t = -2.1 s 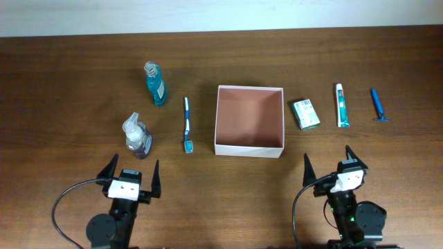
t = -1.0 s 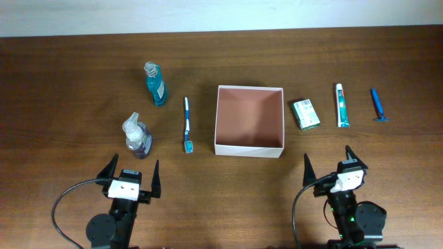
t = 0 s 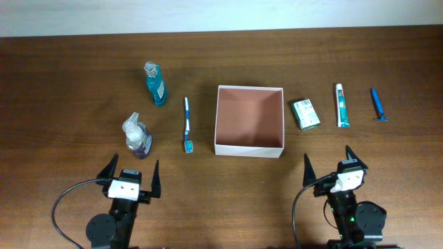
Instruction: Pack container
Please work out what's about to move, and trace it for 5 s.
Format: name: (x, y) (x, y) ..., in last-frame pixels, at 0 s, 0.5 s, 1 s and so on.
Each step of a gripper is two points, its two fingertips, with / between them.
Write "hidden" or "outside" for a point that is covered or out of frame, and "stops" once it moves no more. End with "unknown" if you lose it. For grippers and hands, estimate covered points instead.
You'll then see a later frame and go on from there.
left gripper: (116, 154)/(158, 160) (116, 154)/(158, 160) (116, 154)/(158, 160) (116, 154)/(158, 160) (116, 154)/(158, 160) (121, 153)/(162, 162) (123, 157)/(167, 175) (92, 174)/(151, 193) (100, 145)/(147, 150) (97, 135)/(131, 135) (104, 123)/(136, 121)

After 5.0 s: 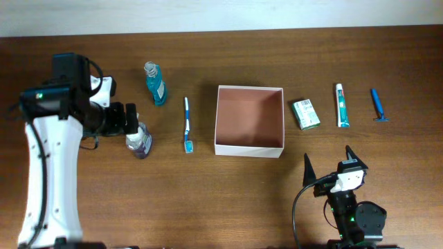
clear pump bottle with purple liquid: (138, 137) (138, 137) (138, 137) (138, 137) (138, 137) (138, 137) (137, 137) (136, 137) (135, 137) (134, 137) (143, 120)
left gripper: (104, 123)/(136, 121) (111, 116)/(140, 115) (121, 117)/(151, 120) (125, 120)/(154, 125) (125, 121)/(153, 127) (125, 122)/(149, 127) (125, 123)/(143, 127) (125, 124)/(138, 127) (125, 124)/(138, 127) (125, 124)/(138, 127) (132, 108)/(145, 111)

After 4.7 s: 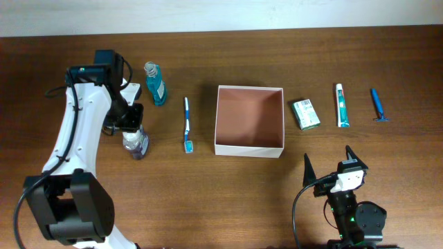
clear pump bottle with purple liquid: (134, 138) (149, 108) (207, 91) (220, 106) (232, 114) (236, 111) (232, 106) (230, 104) (227, 103) (227, 99) (227, 98)
left gripper: (125, 124)/(138, 127) (137, 98)/(150, 101) (194, 84)/(207, 90) (210, 88)/(224, 91) (225, 90)/(239, 93) (231, 90)/(244, 92) (228, 88)/(241, 90) (226, 87)/(239, 89) (223, 85)/(236, 87) stops

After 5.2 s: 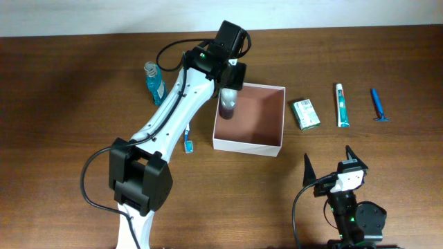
left gripper: (221, 84)/(238, 86) (219, 79)/(242, 82) (168, 60)/(198, 61) (143, 55)/(171, 55) (143, 63)/(169, 64) (143, 66)/(169, 67) (144, 67)/(169, 68) (144, 68)/(169, 69) (146, 71)/(171, 73) (146, 72)/(171, 74) (146, 71)/(167, 73)

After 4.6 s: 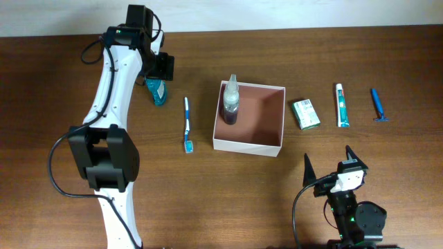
teal mouthwash bottle: (156, 84) (156, 84) (156, 84) (156, 84) (156, 84) (156, 81) (157, 71) (179, 50) (237, 67) (275, 93) (270, 96)
left gripper: (146, 72)/(170, 74) (146, 71)/(166, 73) (147, 71)/(163, 72) (149, 71)/(161, 72) (150, 71)/(161, 72) (149, 67)/(160, 69) (148, 57)/(159, 59) (164, 37)/(175, 39) (225, 54)/(236, 59) (267, 79)/(278, 86) (264, 82)/(275, 88)

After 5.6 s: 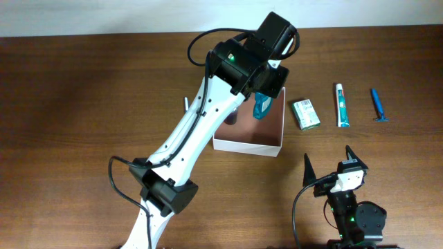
teal mouthwash bottle: (264, 99) (258, 99) (254, 100) (253, 100) (251, 99) (250, 98) (249, 98) (250, 97) (249, 99) stops
left gripper: (262, 85)/(272, 90) (257, 86)/(267, 90) (252, 87)/(263, 91) (252, 87)/(262, 91) (250, 86)/(260, 90) (248, 85)/(259, 89) (248, 84)/(258, 89) (248, 84)/(259, 88) (248, 85)/(258, 89) stops

